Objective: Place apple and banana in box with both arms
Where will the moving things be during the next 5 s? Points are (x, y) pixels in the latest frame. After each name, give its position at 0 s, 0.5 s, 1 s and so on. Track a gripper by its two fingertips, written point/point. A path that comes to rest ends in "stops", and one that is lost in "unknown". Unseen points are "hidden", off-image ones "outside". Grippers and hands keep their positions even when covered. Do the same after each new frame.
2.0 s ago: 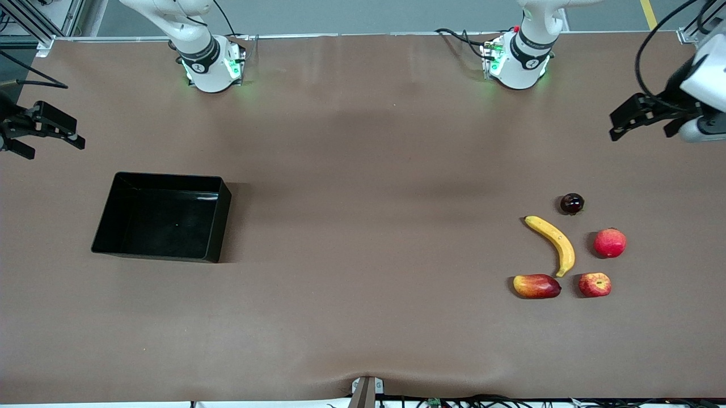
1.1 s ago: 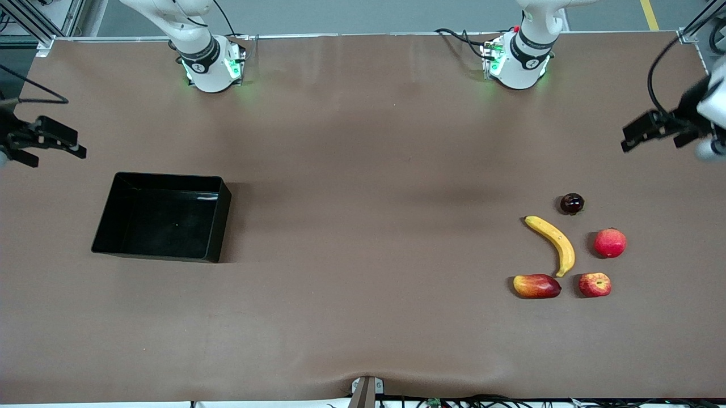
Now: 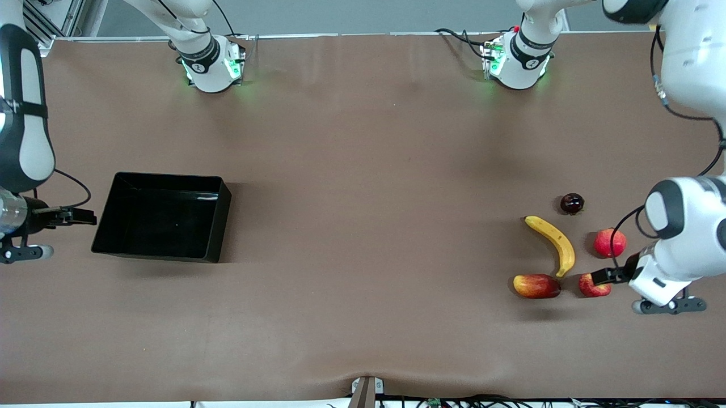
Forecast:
black box: (162, 216) (162, 216) (163, 215) (165, 204) (174, 200) (213, 197) (273, 206) (333, 216) (384, 223) (392, 222) (401, 221)
red-yellow apple: (594, 284) (594, 284) (595, 285) (602, 283) (603, 263) (579, 249) (545, 246) (511, 243) (483, 240) hidden hidden
robot's left gripper: (596, 282)/(631, 280) (582, 292)/(614, 289) (585, 291)/(608, 289) (592, 293)/(616, 291) (593, 269)/(620, 267) (563, 253)/(592, 253) (555, 252)/(583, 251) (515, 249)/(543, 248) (464, 239)/(491, 241) (435, 232)/(460, 232) (410, 223)/(431, 221)
robot's right gripper: (55, 224)/(92, 221) (63, 226)/(96, 223) (98, 219)/(110, 217) (109, 216)/(111, 216) (113, 208)/(115, 208) (151, 210)/(153, 210) (226, 207)/(228, 207) (288, 214)/(289, 214) (327, 219)/(329, 220) (345, 219)/(348, 219) (319, 225)/(344, 226)

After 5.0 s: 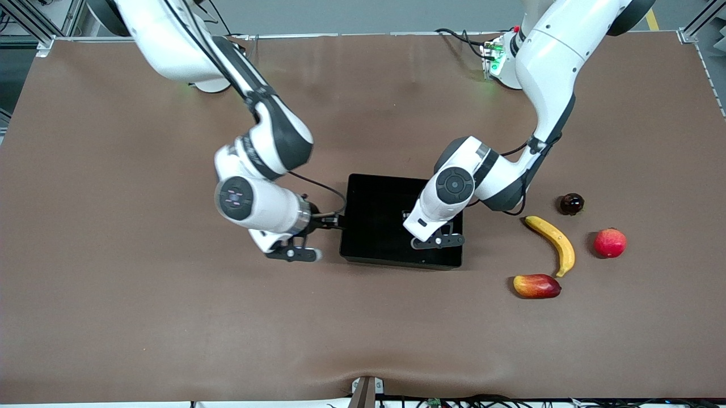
yellow banana: (554, 244) (554, 244) (554, 244) (554, 244) (554, 244) (556, 242) (550, 234) (463, 220) (402, 218) (384, 225) (382, 226)
robot's left gripper: (411, 222)/(432, 220) (414, 213)/(435, 211) (440, 225)/(473, 218) (537, 247)/(568, 233) (549, 248)/(576, 234) (553, 243)/(564, 238) (554, 237)/(565, 232) (461, 220)/(473, 216) (394, 224)/(406, 221) (384, 224)/(395, 222) (386, 237)/(418, 230)
robot's right gripper: (314, 224)/(342, 225) (272, 216)/(306, 218) (208, 201)/(243, 206) (148, 190)/(184, 193) (62, 177)/(112, 175) (35, 174)/(81, 173) (59, 156)/(102, 154) (40, 153)/(87, 149) (33, 151)/(81, 148) (25, 151)/(74, 147) (14, 150)/(62, 147)

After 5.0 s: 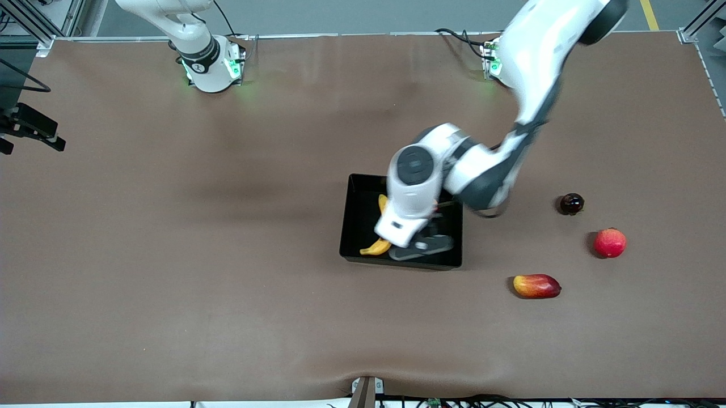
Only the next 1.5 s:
robot's left gripper: (394, 240)/(427, 233) (537, 229)/(583, 219) (600, 186)/(652, 183) (601, 133)/(649, 132)

